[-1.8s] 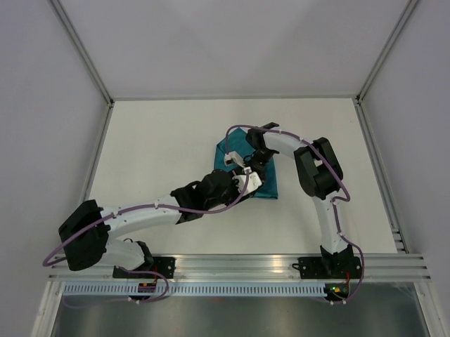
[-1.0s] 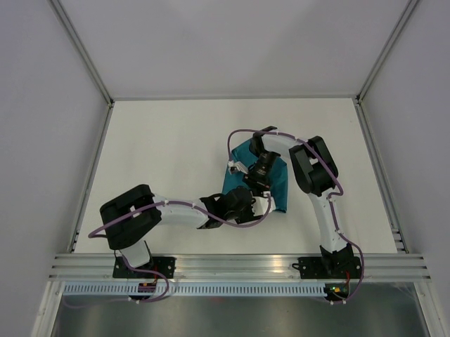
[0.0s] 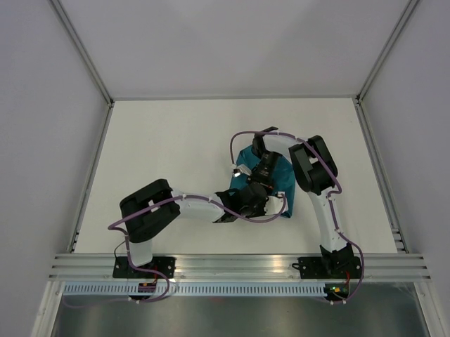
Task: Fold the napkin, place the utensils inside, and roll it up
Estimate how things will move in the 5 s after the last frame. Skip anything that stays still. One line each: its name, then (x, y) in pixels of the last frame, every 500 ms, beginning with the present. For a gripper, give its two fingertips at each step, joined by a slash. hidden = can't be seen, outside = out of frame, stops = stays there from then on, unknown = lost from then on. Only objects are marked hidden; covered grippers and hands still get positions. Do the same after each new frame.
teal cloth napkin: (262, 183) (257, 179) (254, 179) (254, 178) (252, 177) (250, 178) (248, 178) (247, 179) (249, 181) (253, 184) (255, 186)
robot's left gripper: (260, 205)/(260, 207) (262, 205)/(263, 206) (261, 204)/(262, 204) (260, 202)/(260, 203) (259, 203)/(259, 203) (258, 205)/(258, 205) (257, 205)/(257, 205) (252, 201)/(254, 201) (233, 174)/(237, 176) (216, 154)/(224, 157) (234, 175)/(243, 184)
robot's right gripper: (263, 207)/(263, 206) (265, 200)/(267, 195) (271, 183)/(273, 176) (282, 187)/(285, 176) (268, 207)/(268, 192) (261, 206)/(260, 191) (259, 205)/(258, 199) (258, 205)/(257, 201) (258, 203)/(257, 201) (259, 206)/(258, 204) (263, 213)/(262, 212)

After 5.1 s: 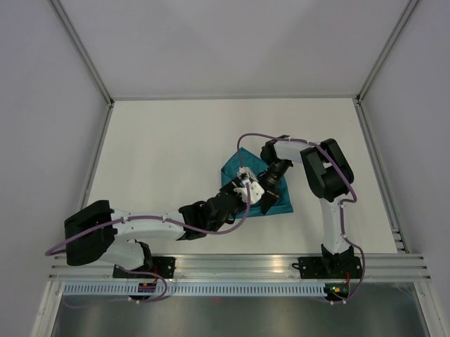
robot's left gripper: (240, 182)/(248, 191) (255, 204)/(259, 216) (258, 208)/(262, 220) (261, 207)/(264, 216) (265, 214)/(266, 217) (267, 211)/(268, 213) (268, 210)/(269, 211) (268, 209)/(269, 210) (268, 209)/(269, 210) (266, 208)/(267, 210) (251, 193)/(255, 195)
robot's right gripper: (263, 213)/(262, 212) (264, 215)/(264, 214) (264, 214)/(264, 213) (264, 214)/(264, 214) (267, 215)/(267, 214) (269, 205)/(270, 200) (277, 175)/(280, 167) (283, 196)/(287, 181) (272, 215)/(272, 198) (269, 209)/(269, 204) (265, 205)/(265, 202)

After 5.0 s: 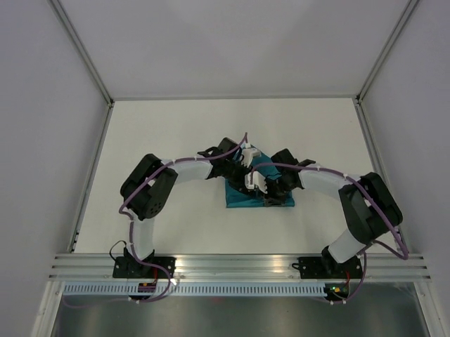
robot's left gripper: (250, 193)/(255, 195) (227, 168)/(234, 171) (252, 191)/(258, 201) (258, 200)/(262, 210) (263, 205)/(263, 208) (265, 206)/(266, 208) (266, 204)/(266, 206) (265, 204)/(266, 205) (264, 206)/(265, 207) (261, 203)/(264, 205) (239, 172)/(244, 175)
robot's right gripper: (265, 205)/(265, 202) (265, 204)/(265, 202) (267, 208)/(266, 207) (267, 208)/(267, 207) (267, 208)/(267, 207) (270, 208)/(270, 204) (278, 183)/(280, 175) (276, 211)/(278, 193) (267, 208)/(269, 193) (266, 206)/(266, 202) (264, 204)/(264, 201)

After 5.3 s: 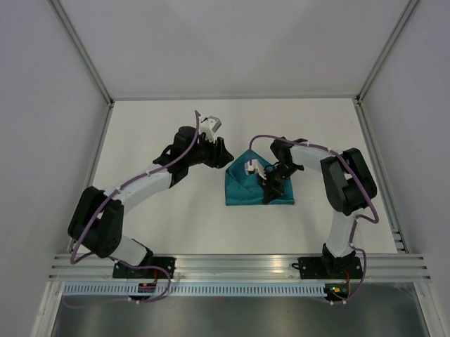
robot's left gripper: (226, 154)/(233, 158) (247, 181)/(254, 190) (260, 206)/(263, 217) (260, 199)/(263, 210) (263, 203)/(264, 207) (266, 203)/(266, 206) (265, 201)/(266, 204) (263, 200)/(263, 202) (260, 203)/(260, 204) (258, 200)/(259, 202) (232, 173)/(237, 176)
robot's right gripper: (264, 203)/(264, 201) (265, 206)/(264, 204) (265, 208)/(265, 207) (265, 208)/(265, 207) (266, 208)/(266, 207) (269, 202)/(269, 199) (285, 175)/(288, 167) (274, 204)/(277, 188) (264, 210)/(266, 194) (263, 203)/(264, 200) (263, 202)/(263, 200)

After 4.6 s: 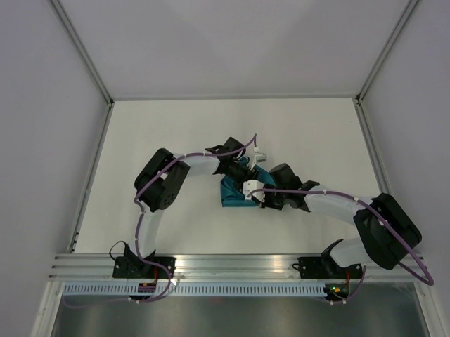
robot's left gripper: (255, 198)/(258, 200) (228, 168)/(234, 172) (234, 175)/(241, 182) (250, 196)/(255, 207) (257, 193)/(261, 204) (262, 198)/(263, 203) (264, 197)/(265, 201) (264, 194)/(265, 196) (264, 200)/(264, 201) (263, 202)/(264, 203) (258, 190)/(262, 193)
robot's right gripper: (263, 203)/(263, 200) (263, 202)/(263, 200) (262, 200)/(263, 199) (262, 202)/(263, 201) (263, 203)/(263, 202) (265, 202)/(267, 200) (276, 180)/(279, 174) (284, 196)/(289, 181) (269, 204)/(272, 186) (266, 205)/(268, 192) (264, 201)/(265, 196)

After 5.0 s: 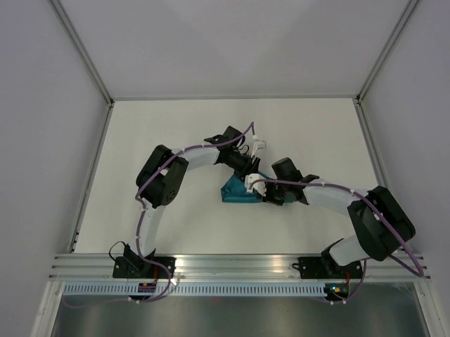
robot's left gripper: (256, 186)/(260, 188) (234, 158)/(241, 163) (240, 174)/(249, 184) (255, 191)/(258, 203) (258, 197)/(259, 199) (262, 197)/(262, 200) (266, 197)/(267, 200) (267, 195)/(267, 196) (266, 196)/(267, 197) (264, 198)/(266, 200) (250, 181)/(254, 185)
robot's right gripper: (264, 200)/(265, 196) (264, 198)/(264, 194) (263, 196)/(264, 194) (264, 198)/(264, 197) (264, 200)/(265, 199) (266, 193)/(269, 188) (284, 167)/(290, 159) (288, 191)/(295, 177) (272, 205)/(275, 187) (271, 197)/(271, 193) (270, 197)/(270, 194)

